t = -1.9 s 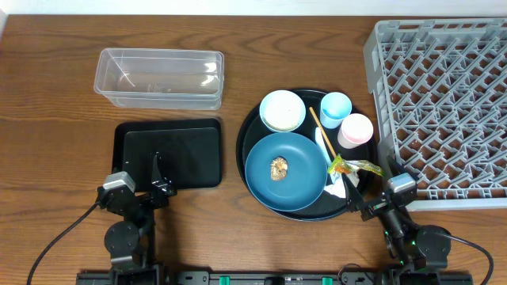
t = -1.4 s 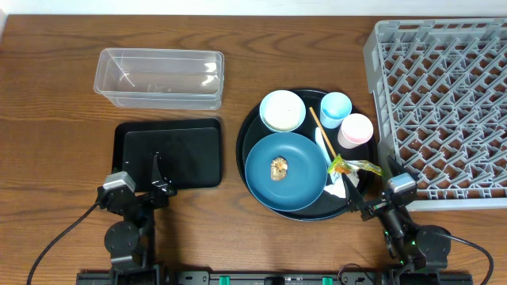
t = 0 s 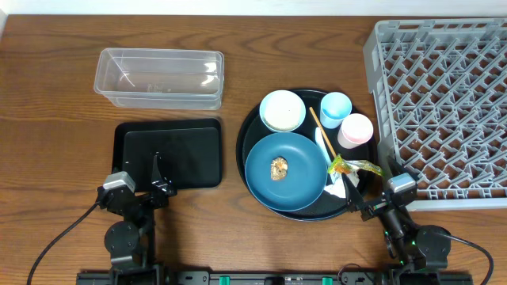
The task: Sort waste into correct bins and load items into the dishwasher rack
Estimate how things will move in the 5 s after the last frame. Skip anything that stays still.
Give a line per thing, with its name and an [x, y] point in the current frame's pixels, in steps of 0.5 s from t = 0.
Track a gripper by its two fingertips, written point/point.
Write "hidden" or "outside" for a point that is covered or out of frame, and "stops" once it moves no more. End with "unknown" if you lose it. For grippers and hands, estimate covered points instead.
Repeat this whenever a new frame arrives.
right gripper: [344, 175]/[389, 158] [344, 175]/[389, 158] [344, 175]/[389, 158] [344, 175]/[389, 158] [344, 175]/[389, 158] [344, 175]/[389, 158] [344, 175]/[389, 158] [337, 182]/[376, 162] [328, 191]/[359, 168] [336, 189]/[354, 165] [356, 180]/[358, 155]

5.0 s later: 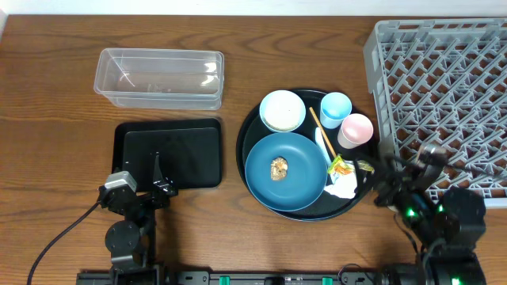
left gripper: [123, 155]/[158, 154] [123, 155]/[158, 154] [125, 155]/[159, 154] [126, 155]/[160, 154] [126, 155]/[160, 154] [126, 155]/[160, 154] [126, 155]/[160, 154] [135, 156]/[169, 157] [172, 159]/[205, 170] [211, 166]/[238, 185] [257, 176]/[276, 198]
right gripper: [356, 180]/[358, 155] [362, 187]/[369, 161] [362, 197]/[371, 176] stops

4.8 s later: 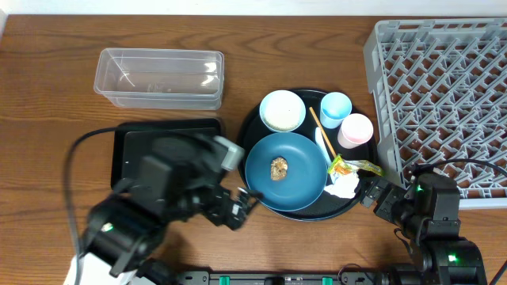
blue plate: [286, 171] [286, 171] [286, 171] [286, 171] [286, 171] [286, 171] [283, 169] [280, 167] [277, 167] [261, 150] [223, 137]
brown food scrap: [279, 168] [279, 168] hidden hidden [279, 168] [279, 168] [276, 166] [269, 167] [259, 170] [256, 165] hidden
light blue bowl: [282, 111] [282, 111] [282, 111] [282, 111] [282, 111] [282, 111] [283, 109] [274, 111] [258, 116] stops
white rice: [282, 113] [282, 113] [282, 113] [282, 113] [282, 113] [282, 113] [283, 112] [274, 114] [258, 120] [257, 120] hidden
round black tray: [307, 154] [307, 154] [307, 154] [307, 154] [307, 154] [307, 154] [305, 153] [301, 151] [295, 148] stops
light blue cup: [335, 109] [335, 109] [335, 109] [335, 109] [335, 109] [335, 109] [336, 110] [325, 105] [307, 97] stops
pink cup: [355, 131] [355, 131] [355, 131] [355, 131] [355, 131] [355, 131] [355, 132] [347, 124] [334, 109] stops
wooden chopstick: [324, 135] [324, 135] [324, 135] [324, 135] [324, 135] [324, 135] [324, 135] [316, 131] [304, 124] stops
pale plastic knife: [325, 152] [325, 152] [325, 152] [325, 152] [325, 152] [325, 152] [324, 152] [319, 147] [312, 140] stops
yellow-green wrapper: [353, 166] [353, 166] [353, 166] [353, 166] [353, 166] [353, 166] [351, 167] [348, 158] [345, 144] stops
crumpled white napkin: [342, 183] [342, 183] [342, 183] [342, 183] [342, 183] [342, 183] [341, 184] [340, 176] [341, 162] stops
left gripper: [239, 173]/[261, 196] [283, 180]/[297, 201] [299, 185]/[312, 207] [302, 187]/[314, 207] [305, 188]/[316, 207] [307, 189]/[315, 205] [306, 193]/[312, 202] [307, 192]/[311, 198] [309, 188]/[314, 193] [289, 172]/[294, 177] [246, 147]/[252, 150]

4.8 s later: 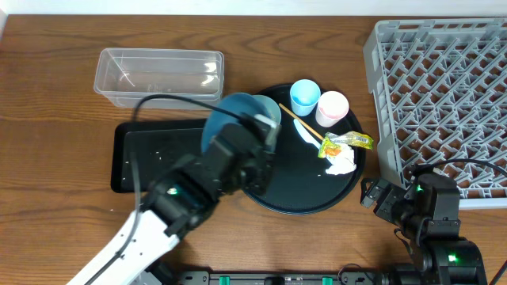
blue plate: [237, 135] [201, 139] [180, 140] [176, 138] [172, 136] [170, 134] [226, 166] [270, 169] [290, 182] stops
brown food scrap: hidden hidden [171, 158] [166, 165] [160, 172] [156, 178] hidden [156, 178] stops
left gripper: [262, 155]/[268, 159] [221, 135]/[227, 137] [183, 128]/[189, 131] [176, 127]/[181, 130] [169, 125]/[174, 129] [166, 125]/[171, 128] [242, 173]/[247, 177] [288, 180]/[293, 186] [302, 183]/[308, 192] [296, 170]/[301, 185] [275, 142]/[278, 162]

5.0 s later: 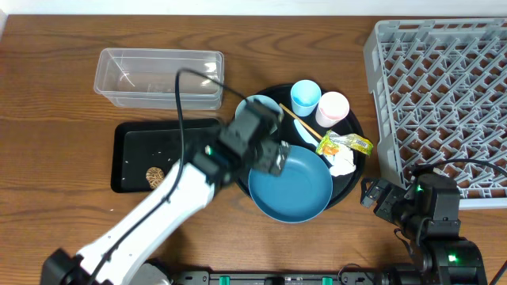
left gripper: [275, 142]/[278, 162] [272, 116]/[277, 137] [257, 105]/[266, 124] [254, 106]/[265, 122] [253, 108]/[263, 123] [253, 108]/[263, 123] [257, 102]/[267, 120] [273, 115]/[285, 133] [275, 119]/[289, 135] stops

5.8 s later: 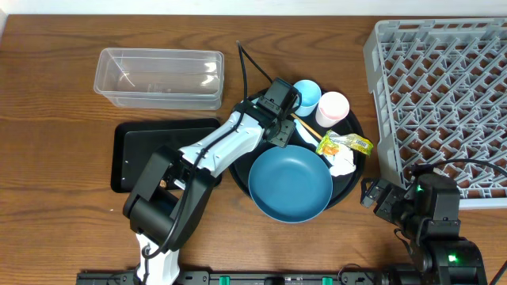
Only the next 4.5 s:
light blue bowl: [257, 116] [257, 116] [257, 116] [254, 114] [242, 115] [217, 125] [201, 132] [190, 138] [180, 143] [175, 139]
white rice: hidden hidden hidden hidden hidden [208, 131] [194, 137] [182, 146] [171, 155] [165, 165]
left gripper: [276, 121]/[284, 130] [276, 123]/[282, 128] [276, 122]/[282, 128] [273, 120]/[279, 125] [261, 116]/[266, 122] [229, 113]/[235, 117] [207, 115]/[213, 117] [190, 120]/[196, 123] [173, 127]/[179, 129] [165, 124]/[170, 127]

